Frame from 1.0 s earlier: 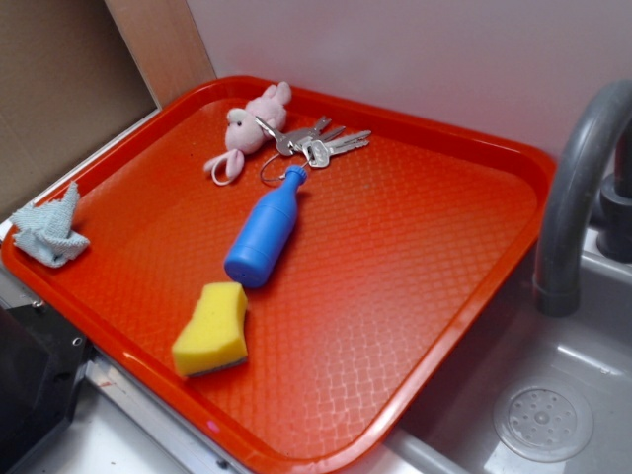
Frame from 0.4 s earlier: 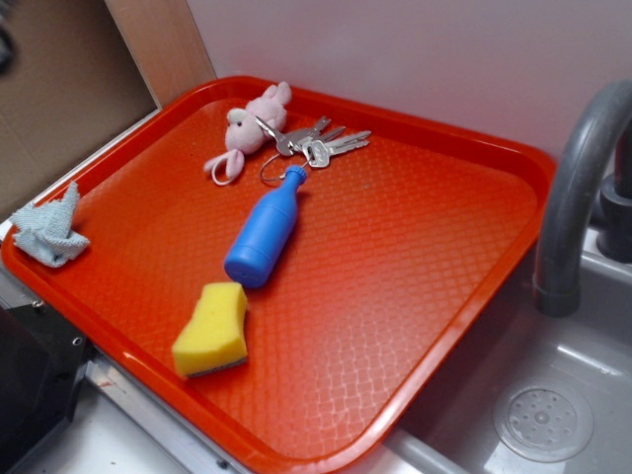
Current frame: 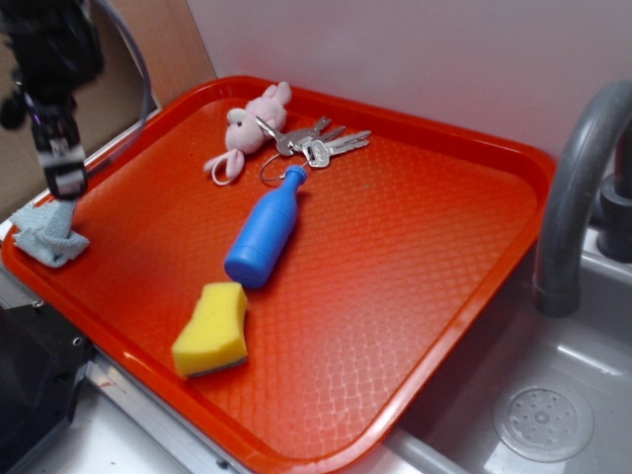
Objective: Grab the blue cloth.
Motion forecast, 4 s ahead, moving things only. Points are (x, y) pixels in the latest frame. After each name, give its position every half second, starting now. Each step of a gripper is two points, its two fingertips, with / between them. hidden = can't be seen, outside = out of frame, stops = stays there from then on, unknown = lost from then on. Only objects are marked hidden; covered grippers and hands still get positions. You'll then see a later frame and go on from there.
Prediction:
robot's right gripper: (63, 124)/(82, 168) (40, 202)/(56, 245) (38, 210)/(54, 235) (43, 216)/(52, 230) (43, 206)/(65, 231) (61, 222)/(91, 244) (49, 231)/(71, 250) (50, 235)/(62, 244) (51, 226)/(60, 232)

